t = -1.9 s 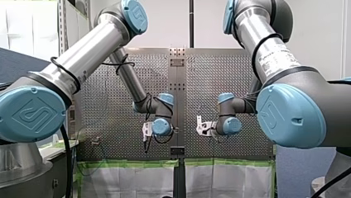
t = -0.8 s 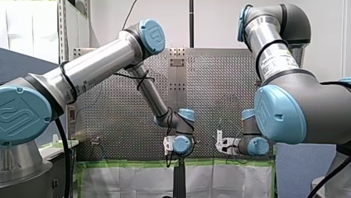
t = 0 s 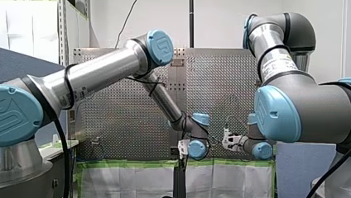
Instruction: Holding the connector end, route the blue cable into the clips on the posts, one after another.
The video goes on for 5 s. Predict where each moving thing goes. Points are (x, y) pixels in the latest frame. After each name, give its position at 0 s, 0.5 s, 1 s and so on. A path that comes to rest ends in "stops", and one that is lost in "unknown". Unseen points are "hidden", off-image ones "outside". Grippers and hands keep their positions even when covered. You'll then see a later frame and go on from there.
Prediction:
blue cable: (132, 107) (136, 107) (137, 108) stops
robot's left gripper: (207, 144) (212, 139) (213, 143) (211, 143) (211, 139) (212, 141) (213, 142) (213, 141) (215, 138) (215, 144) (213, 141)
robot's right gripper: (230, 138) (238, 140) (239, 141) (242, 142) (242, 140) (244, 139) (244, 138) (250, 139) (247, 140) (247, 144) (245, 146)

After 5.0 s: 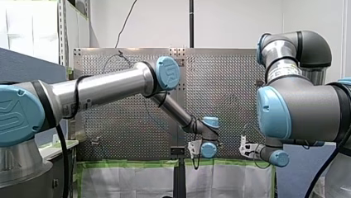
robot's left gripper: (213, 141) (212, 146) (212, 143) (210, 141) (211, 140) (209, 142) (209, 134) (208, 134) (207, 136) (207, 139) (210, 146)
robot's right gripper: (245, 146) (245, 145) (244, 144) (242, 142) (243, 147) (241, 144) (239, 140) (238, 137) stops

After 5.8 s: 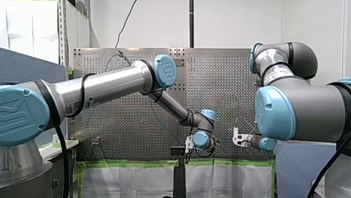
robot's left gripper: (213, 147) (217, 149) (219, 145) (221, 144) (220, 144) (218, 143) (219, 144) (221, 139) (225, 124) (225, 109) (214, 96)

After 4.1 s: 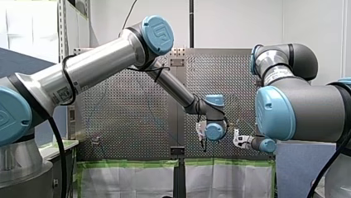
blue cable: (144, 107) (144, 107) (144, 107) (144, 107) (144, 107) (146, 107) (149, 106) (152, 106) stops
robot's left gripper: (225, 121) (224, 106) (210, 95) (196, 85) (192, 99) (185, 110) (177, 120) (160, 135) (149, 145) stops
robot's right gripper: (237, 140) (237, 140) (236, 140) (236, 140) (236, 140) (238, 141) (240, 139) (245, 128) (246, 124) stops

